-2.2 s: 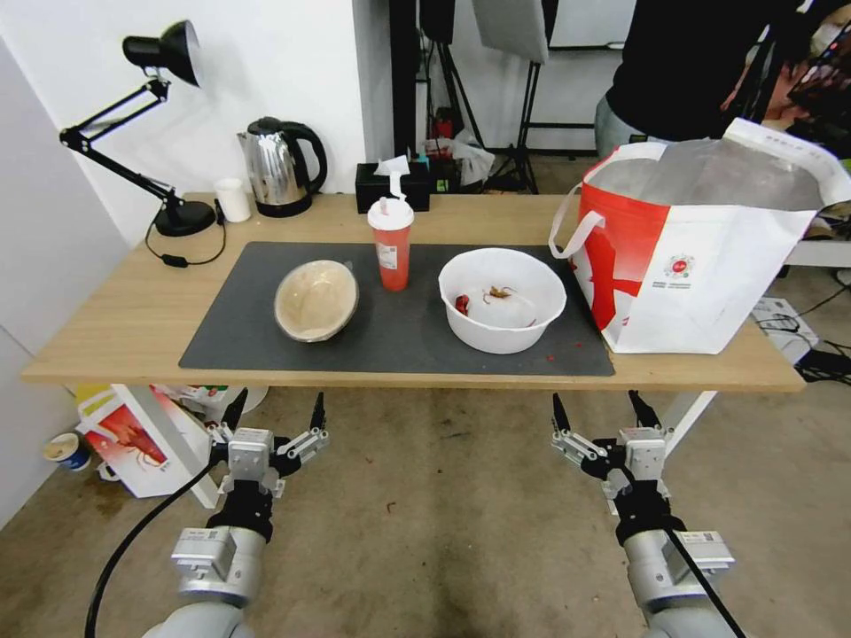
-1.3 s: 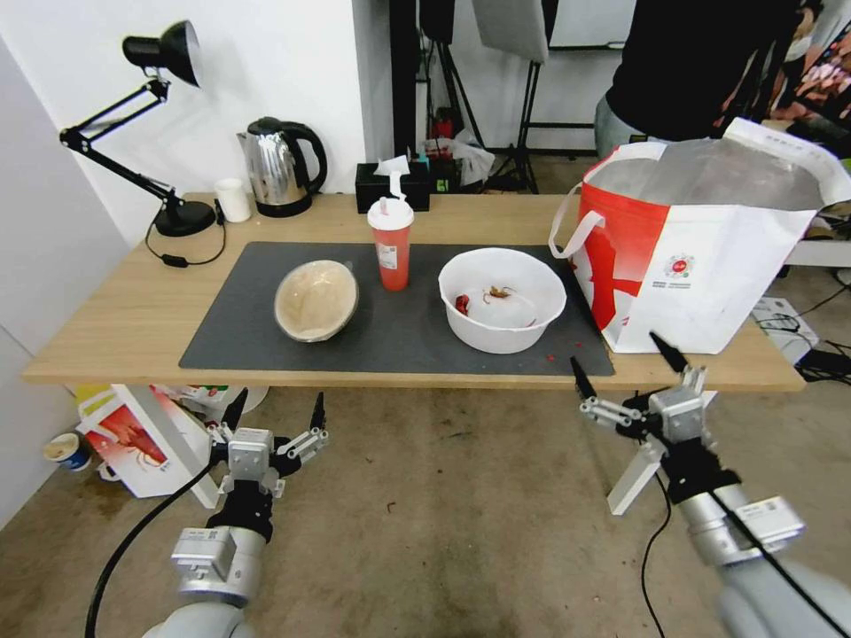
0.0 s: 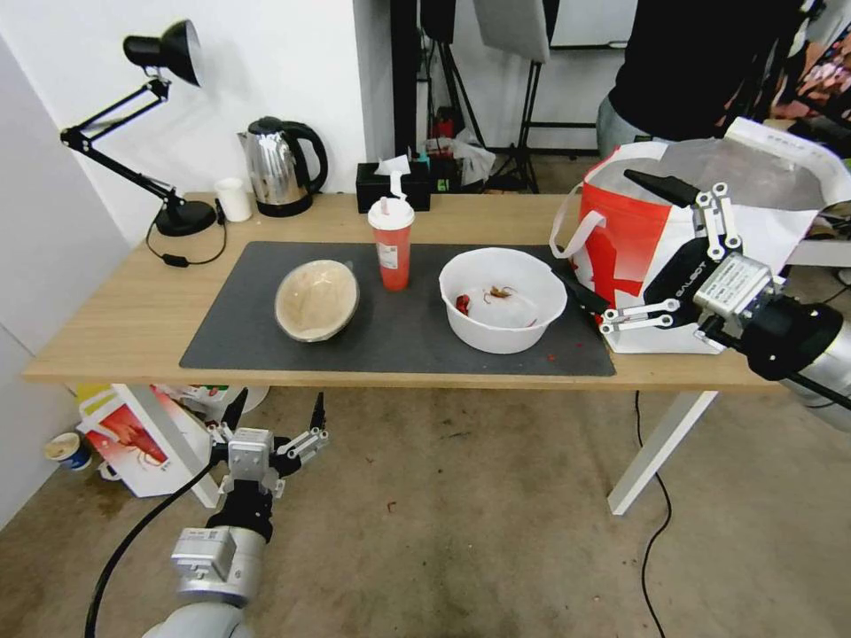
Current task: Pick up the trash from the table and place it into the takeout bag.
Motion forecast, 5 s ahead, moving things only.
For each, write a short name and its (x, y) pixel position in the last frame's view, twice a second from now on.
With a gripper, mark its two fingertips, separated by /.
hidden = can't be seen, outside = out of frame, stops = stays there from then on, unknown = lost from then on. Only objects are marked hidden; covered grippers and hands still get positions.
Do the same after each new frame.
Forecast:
right gripper: (553, 268)/(624, 173) (536, 279)/(597, 182) (511, 307)/(544, 209) (512, 323)/(551, 255) (515, 331)/(559, 276) (521, 341)/(564, 280) (533, 338)/(572, 284) (514, 326)/(549, 276) (493, 309)/(528, 263) (478, 317)/(511, 272) (463, 331)/(496, 287)

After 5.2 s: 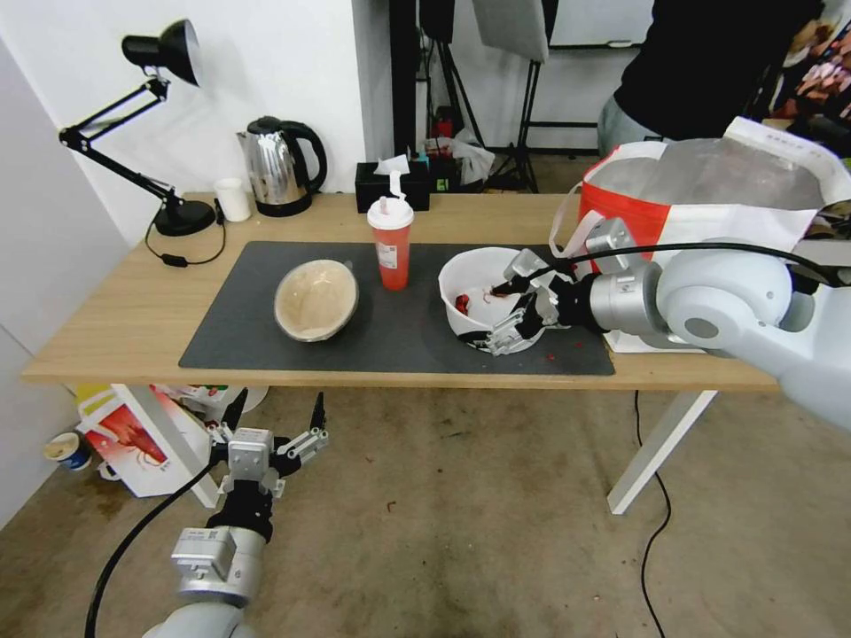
right gripper: (457, 336)/(489, 292) (464, 335)/(497, 292) (468, 332)/(500, 292) (464, 327)/(496, 287) (462, 335)/(491, 293) (462, 340)/(491, 299) (462, 345)/(491, 304) (456, 346)/(486, 308) (455, 349)/(482, 317) (462, 347)/(483, 325) (471, 339)/(482, 330)

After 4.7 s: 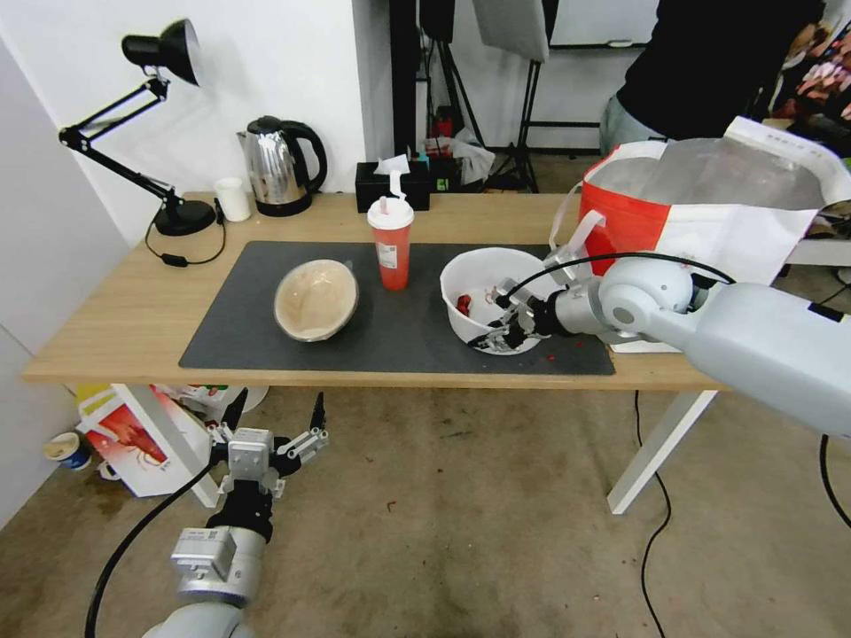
white plastic bowl with food scraps: (504, 302) (505, 304) (508, 303) (511, 255) (497, 211) (488, 188) (485, 170) (524, 135) (599, 106) (648, 96) (676, 119)
right gripper: (467, 344)/(484, 327) (475, 336)/(480, 332) (472, 331)/(477, 327) (466, 274)/(471, 270) (451, 233)/(456, 229) (439, 210)/(445, 206) (436, 190)/(441, 186) (473, 153)/(478, 149) (544, 123)/(550, 119) (589, 112)/(594, 108) (617, 132)/(622, 128)

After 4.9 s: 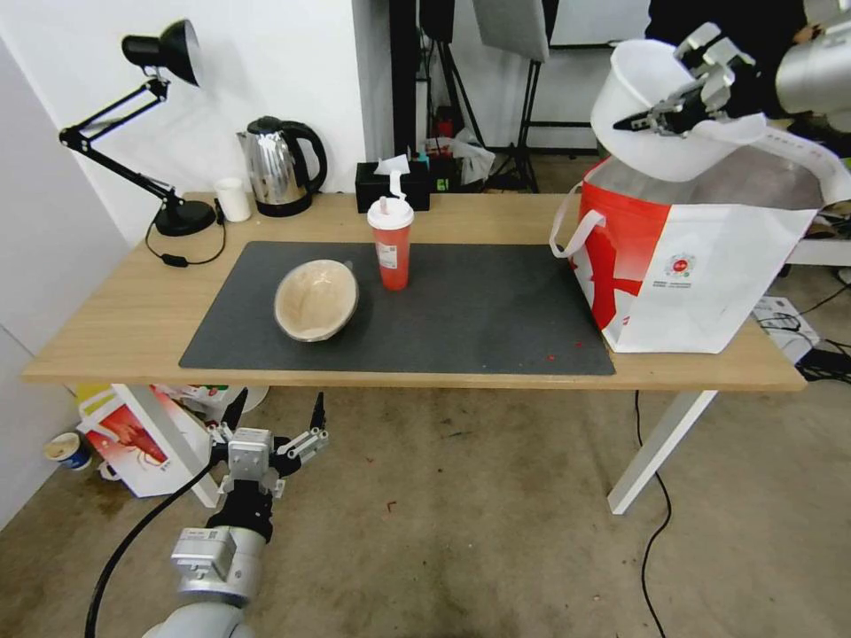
white plastic bowl with food scraps: (673, 113) (686, 145) (693, 167) hidden hidden hidden hidden hidden hidden hidden hidden
right gripper: (613, 126)/(618, 122) (627, 161)/(633, 157) (632, 186)/(645, 178) (630, 165)/(654, 150) (627, 104)/(654, 92) (624, 44)/(654, 35) (611, 43)/(652, 34) (584, 130)/(648, 117) (557, 218)/(643, 201) (552, 265)/(644, 254) (557, 320)/(651, 325)

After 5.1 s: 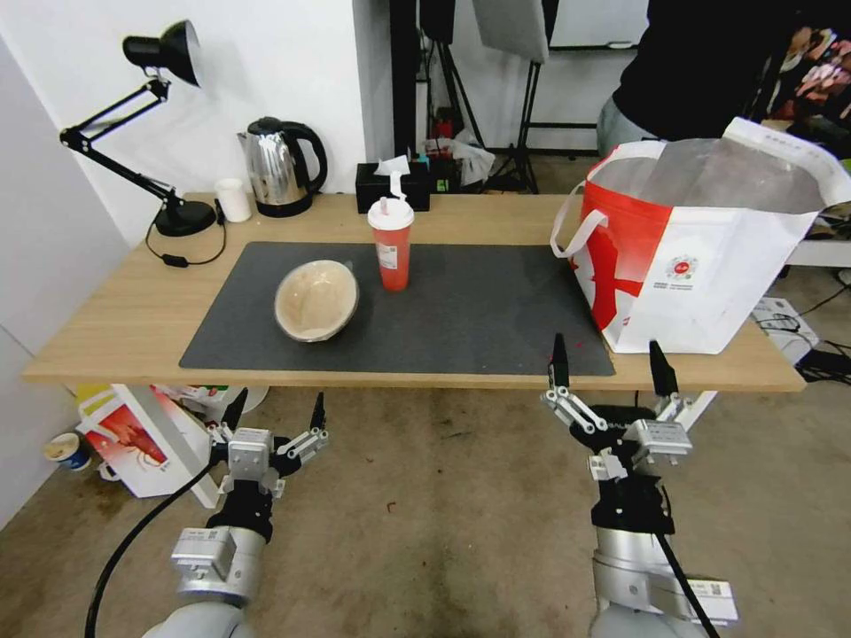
right gripper: (558, 332)/(653, 340) (554, 350)/(645, 357) (549, 367)/(638, 374) (545, 380)/(631, 386) (543, 387)/(628, 391) (533, 384)/(616, 383) (483, 357)/(560, 333) (423, 338)/(484, 286) (400, 279)/(455, 244) (395, 243)/(448, 219) (397, 237)/(448, 215)

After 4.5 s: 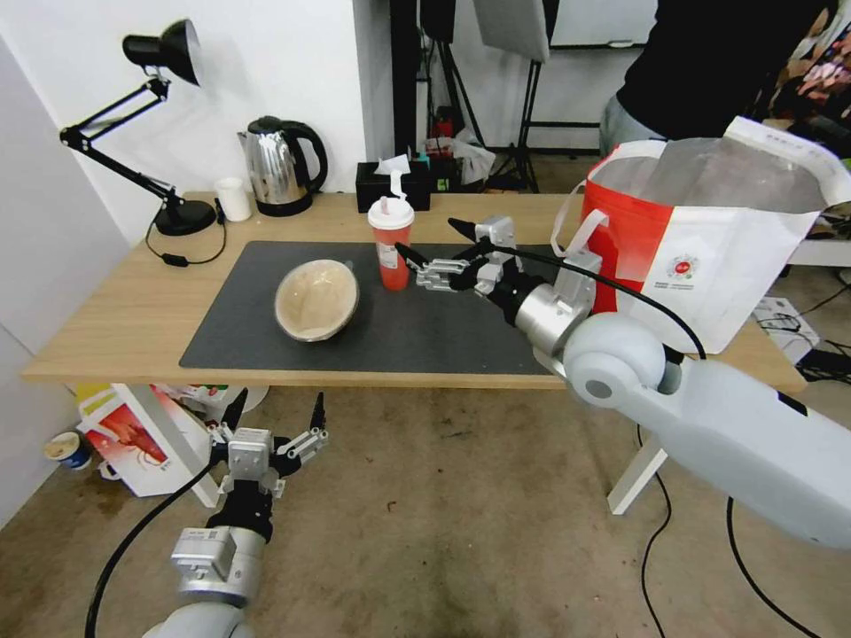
right gripper: (395, 243)/(448, 219) (397, 237)/(448, 215) (399, 232)/(448, 211) (402, 226)/(448, 207) (395, 233)/(439, 213) (387, 238)/(428, 217) (383, 241)/(422, 219) (380, 238)/(416, 217) (375, 239)/(410, 218) (371, 241)/(403, 220) (372, 242)/(400, 225)

